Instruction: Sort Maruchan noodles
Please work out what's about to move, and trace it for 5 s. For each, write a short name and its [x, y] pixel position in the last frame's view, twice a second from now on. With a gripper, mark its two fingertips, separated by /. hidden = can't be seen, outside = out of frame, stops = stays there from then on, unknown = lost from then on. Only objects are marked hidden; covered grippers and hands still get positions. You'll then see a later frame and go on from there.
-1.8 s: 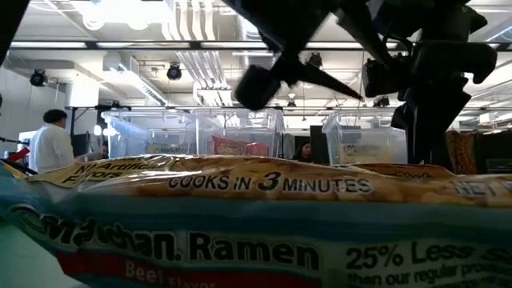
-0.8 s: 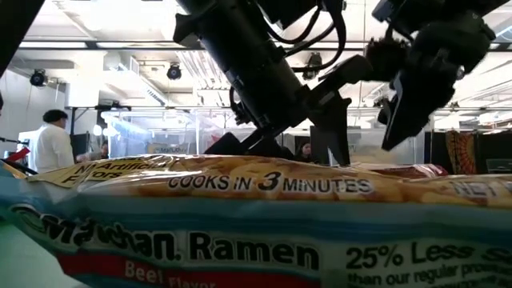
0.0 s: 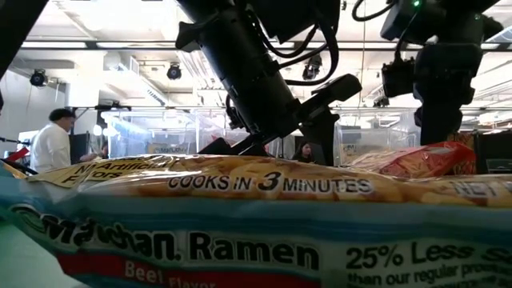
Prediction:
red ramen packet: [406, 166] [406, 166] [406, 167] [405, 165] [404, 162] [405, 167] [407, 174] [408, 177] [406, 176] [411, 176] [417, 167]
robot's left gripper: [303, 211]/[326, 196] [304, 212]/[326, 198] [303, 213]/[326, 200] [304, 212]/[327, 198] [308, 189]/[330, 175] [299, 151]/[320, 136] [273, 121]/[293, 107] [328, 115]/[346, 96] [345, 169]/[364, 149] [344, 184]/[364, 165] [328, 197]/[349, 179]
robot's right gripper: [425, 143]/[426, 153] [406, 144]/[407, 161] [380, 154]/[385, 174] [378, 153]/[381, 171] [377, 151]/[379, 164] [393, 156]/[393, 167] [391, 125]/[389, 138] [407, 161]/[405, 169] [428, 175]/[425, 182] [406, 165]/[404, 172] [406, 143]/[404, 155]

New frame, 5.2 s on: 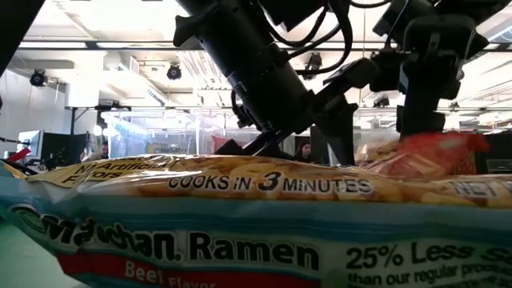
red ramen packet: [418, 160] [411, 152] [411, 152] [411, 151] [411, 151] [411, 155] [410, 152] [371, 114] [316, 76] [276, 79] [253, 114]
robot's left gripper: [323, 204]/[346, 186] [315, 212]/[339, 195] [314, 213]/[337, 196] [313, 213]/[337, 196] [313, 212]/[337, 195] [313, 194]/[335, 177] [326, 142]/[345, 123] [253, 118]/[277, 108] [189, 125]/[213, 125] [158, 120]/[180, 121] [137, 131]/[158, 132]
robot's right gripper: [406, 125]/[405, 139] [416, 120]/[416, 144] [394, 106]/[394, 134] [384, 132]/[389, 157] [376, 151]/[380, 172] [377, 152]/[380, 166] [385, 148]/[386, 162] [366, 107]/[367, 122] [310, 65]/[312, 73] [272, 67]/[276, 70] [246, 87]/[249, 88]

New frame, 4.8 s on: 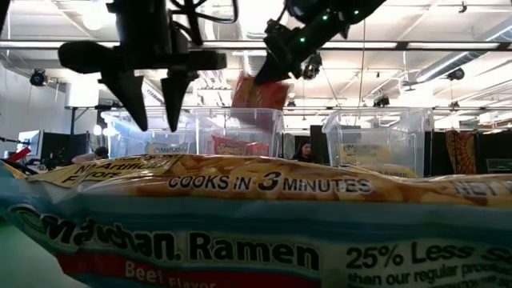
red ramen packet: [259, 102] [244, 131] [238, 142] stops
robot's left gripper: [148, 130]/[170, 130] [124, 136]/[145, 136] [160, 142]/[180, 139] [170, 138]/[188, 135] [94, 115]/[111, 117] [77, 129]/[94, 120] outside outside outside outside outside
robot's right gripper: [255, 80]/[259, 81] [242, 88]/[246, 90] [278, 66]/[281, 69] [332, 69]/[333, 74] [339, 69]/[342, 75] [326, 46]/[330, 60] [337, 55]/[342, 69] [352, 48]/[355, 65] [366, 36]/[367, 55] [376, 33]/[372, 51] [381, 39]/[377, 57]

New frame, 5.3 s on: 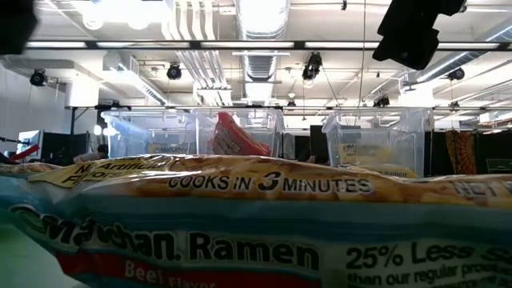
blue beef ramen packet: [268, 224] [268, 224] [268, 224] [268, 224] [290, 225] [331, 226] [348, 226] [355, 226] stops
blue ramen packet: hidden hidden [84, 194] [87, 194] [210, 190] [413, 182] [474, 178] [489, 178] stops
robot's left gripper: outside [87, 172]/[122, 166] [95, 135]/[124, 127] [76, 152]/[102, 149] [147, 183]/[180, 177] [281, 112]/[309, 99] [165, 142]/[194, 141] [274, 182]/[304, 171] [278, 154]/[304, 143] [276, 183]/[300, 174] [262, 195]/[286, 187]
robot's right gripper: [382, 41]/[378, 58] [383, 43]/[380, 60] [384, 44]/[380, 60] [395, 58]/[391, 72] [395, 58]/[391, 72] [394, 58]/[392, 73] [400, 96]/[400, 107] [402, 125]/[403, 136] [434, 122]/[440, 138] [397, 118]/[408, 147] [394, 122]/[406, 151]

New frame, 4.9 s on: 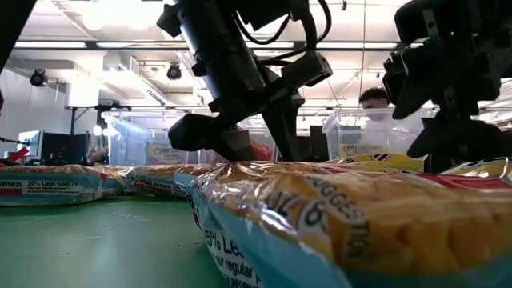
yellow ramen packet: [370, 169] [356, 159] [358, 173] [358, 175] [358, 175] [358, 175] [361, 160] [360, 175] stops
robot's left gripper: [264, 194]/[288, 186] [253, 202]/[277, 196] [247, 209]/[270, 203] [249, 176]/[269, 169] [278, 165]/[300, 153] [280, 190]/[304, 178] [252, 209]/[278, 200] [252, 209]/[278, 200] [291, 162]/[315, 150] [323, 170]/[348, 154] [304, 187]/[329, 174]
robot's right gripper: [398, 124]/[410, 153] [376, 127]/[391, 154] [365, 129]/[381, 154] [383, 160]/[402, 178] [375, 151]/[392, 172] [366, 145]/[383, 165] [369, 140]/[386, 163] [357, 133]/[374, 156] [378, 155]/[400, 179] [379, 157]/[401, 180] [381, 146]/[402, 174]

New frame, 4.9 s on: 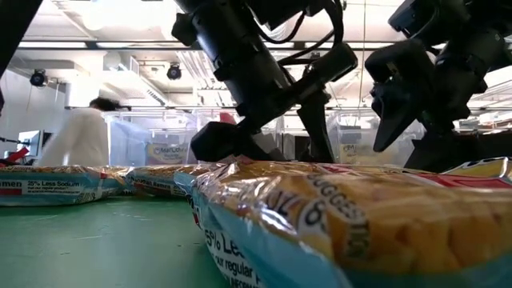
yellow ramen packet: [360, 175] [360, 175] [360, 175] [360, 175] [358, 174] [356, 174] [356, 174] [355, 171] [354, 165] [352, 158] [362, 147]
robot's left gripper: [304, 187]/[329, 174] [300, 197]/[326, 185] [278, 202]/[304, 192] [271, 173]/[295, 165] [254, 180]/[279, 174] [240, 199]/[264, 195] [239, 207]/[263, 203] [238, 211]/[263, 207] [246, 208]/[271, 202] [257, 187]/[283, 178] [249, 141]/[272, 131]
robot's right gripper: [380, 154]/[401, 178] [377, 148]/[402, 178] [387, 151]/[412, 181] [385, 154]/[409, 182] [384, 156]/[407, 182] [368, 142]/[389, 171] [343, 157]/[371, 196] [324, 169]/[350, 205] [312, 159]/[330, 188] [322, 164]/[334, 184] [347, 150]/[354, 164]

